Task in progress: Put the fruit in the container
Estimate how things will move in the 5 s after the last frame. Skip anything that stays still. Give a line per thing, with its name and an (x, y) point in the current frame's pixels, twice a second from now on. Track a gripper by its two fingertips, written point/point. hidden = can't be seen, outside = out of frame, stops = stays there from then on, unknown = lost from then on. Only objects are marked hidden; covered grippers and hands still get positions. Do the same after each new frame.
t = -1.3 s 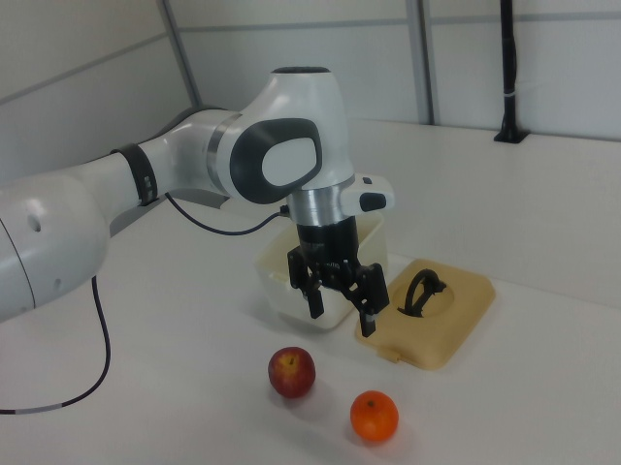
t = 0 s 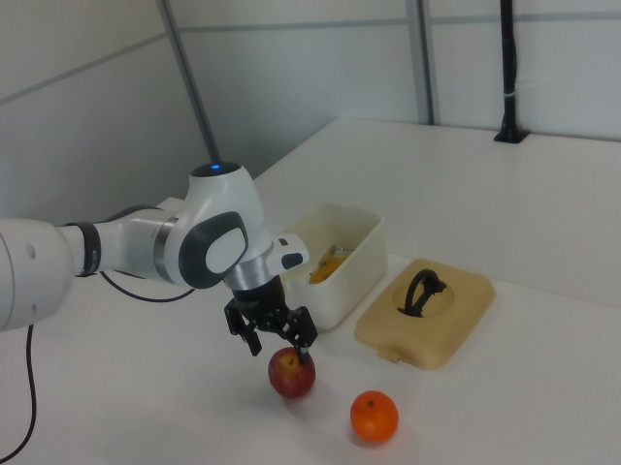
red apple: (292, 372) (290, 372) (292, 367) (302, 340) (312, 313) (320, 292) stops
gripper: (304, 360)/(260, 353) (311, 376)/(268, 369) (314, 372)/(275, 368) (320, 291)/(280, 286) (326, 248)/(289, 240) (324, 253)/(286, 241) (311, 283)/(270, 273) (339, 307)/(294, 297) (345, 316)/(300, 305) stops

